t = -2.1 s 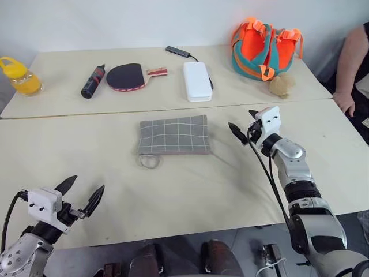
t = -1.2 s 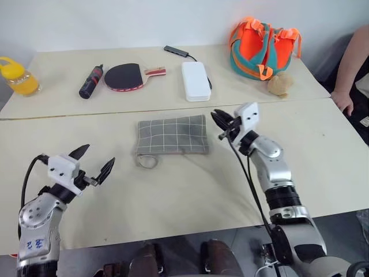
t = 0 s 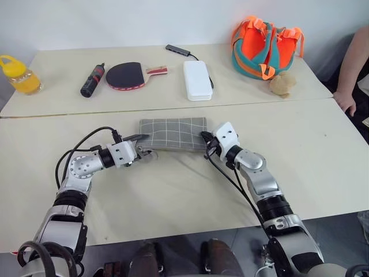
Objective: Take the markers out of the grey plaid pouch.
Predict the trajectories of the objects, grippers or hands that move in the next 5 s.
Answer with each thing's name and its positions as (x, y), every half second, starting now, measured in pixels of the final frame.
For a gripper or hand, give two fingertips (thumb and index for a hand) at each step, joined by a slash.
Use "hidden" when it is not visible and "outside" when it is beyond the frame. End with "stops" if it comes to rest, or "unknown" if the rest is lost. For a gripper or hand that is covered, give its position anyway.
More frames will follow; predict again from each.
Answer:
grey plaid pouch: (174, 134) (176, 130) (189, 133) (191, 134) (191, 133) (192, 133) (191, 133) (191, 135) (192, 135) (200, 133) (208, 135)
left gripper: (149, 136)/(152, 151) (152, 138)/(150, 141) (168, 142)/(165, 145) (168, 143)/(167, 148) (158, 139)/(162, 149) (146, 133)/(155, 150) (152, 136)/(158, 150) (158, 142)/(161, 149) (164, 143)/(164, 148) (176, 141)/(176, 146) (184, 144)/(182, 149)
right gripper: (201, 134)/(202, 131) (191, 132)/(200, 118) (193, 156)/(197, 136) (199, 144)/(197, 134) (201, 141)/(198, 135) (203, 140)/(201, 134) (203, 141)/(200, 134) (201, 142)/(198, 135) (201, 143)/(201, 133) (199, 149)/(206, 133) (187, 166)/(195, 155)
human hand: (354, 108)/(352, 117) (355, 107)/(353, 116) (357, 109)/(355, 118) (357, 109)/(355, 118) (357, 109)/(355, 118) (357, 109)/(356, 118) (358, 109)/(356, 119) (357, 109)/(356, 118) (358, 109)/(356, 118) (362, 111)/(360, 121) (363, 112)/(361, 121)

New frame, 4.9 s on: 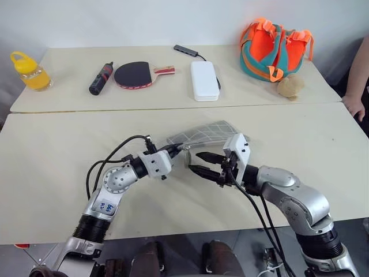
grey plaid pouch: (208, 135) (209, 136) (204, 138) (196, 140) (194, 140) (194, 140) (196, 141) (198, 142) (201, 145) (209, 149) (216, 151)
left gripper: (183, 143)/(182, 148) (185, 145)/(184, 150) (179, 147)/(177, 153) (168, 147)/(166, 154) (165, 148)/(164, 153) (166, 147)/(165, 153) (169, 147)/(168, 152) (172, 146)/(171, 152) (176, 146)/(175, 152) (181, 153)/(183, 158) (186, 158)/(189, 163)
right gripper: (188, 166)/(195, 154) (185, 166)/(191, 157) (211, 154)/(214, 149) (233, 148)/(235, 144) (222, 145)/(224, 141) (199, 138)/(201, 136) (199, 143)/(201, 136) (198, 147)/(201, 136) (197, 151)/(201, 138) (197, 155)/(200, 145) (197, 156)/(199, 149)

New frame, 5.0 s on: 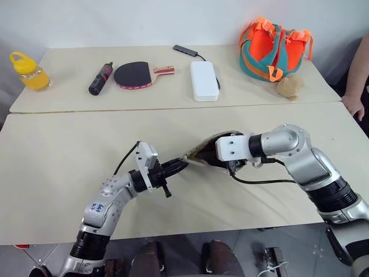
grey plaid pouch: (216, 151) (216, 146) (215, 143) (217, 150) (220, 158) (220, 154) (217, 146) (211, 144) (213, 147) stops
green highlighter marker: hidden hidden hidden hidden hidden hidden (214, 142) (220, 120) (248, 126) (251, 132) (252, 136)
left gripper: (186, 158)/(189, 163) (186, 155)/(189, 159) (187, 152)/(190, 156) (189, 157)/(193, 161) (192, 162)/(195, 166) (189, 159)/(193, 163) (183, 152)/(187, 156) (176, 149)/(179, 151) (179, 152)/(182, 156) (179, 153)/(183, 157) (182, 155)/(185, 158)
right gripper: (197, 156)/(199, 149) (196, 153)/(198, 147) (197, 148)/(199, 143) (200, 155)/(202, 150) (203, 162)/(205, 157) (205, 160)/(206, 152) (208, 149)/(210, 137) (223, 124)/(225, 116) (248, 126)/(250, 119) (238, 112)/(243, 99) (222, 121)/(224, 111)

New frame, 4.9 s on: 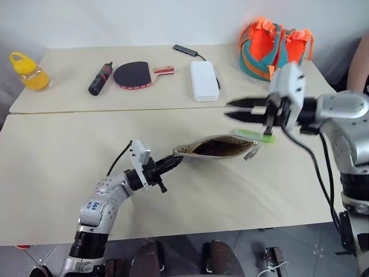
grey plaid pouch: (216, 147) (218, 147) (220, 158) (217, 157) (215, 156) (214, 156) (214, 155) (214, 156) (207, 144) (161, 114) (152, 123)
green highlighter marker: (252, 136) hidden hidden hidden (252, 136) (252, 136) (252, 136) (252, 136) hidden (259, 138) (252, 135)
black marker with red cap: hidden hidden hidden hidden hidden hidden hidden hidden (212, 136) (219, 115) (233, 143)
left gripper: (180, 154)/(184, 157) (186, 158)/(190, 161) (190, 164)/(193, 167) (188, 163)/(192, 166) (187, 161)/(191, 164) (187, 161)/(190, 163) (187, 161)/(190, 163) (187, 161)/(190, 164) (176, 149)/(179, 152) (130, 123)/(133, 127) (128, 138)/(131, 142)
right gripper: (224, 114)/(227, 103) (213, 151)/(214, 144) (212, 158)/(212, 151) (206, 159)/(207, 151) (201, 160)/(202, 151) (199, 159)/(201, 152) (199, 159)/(201, 153) (200, 158)/(201, 154) (212, 144)/(212, 135) (221, 121)/(223, 112) (233, 146)/(235, 139)

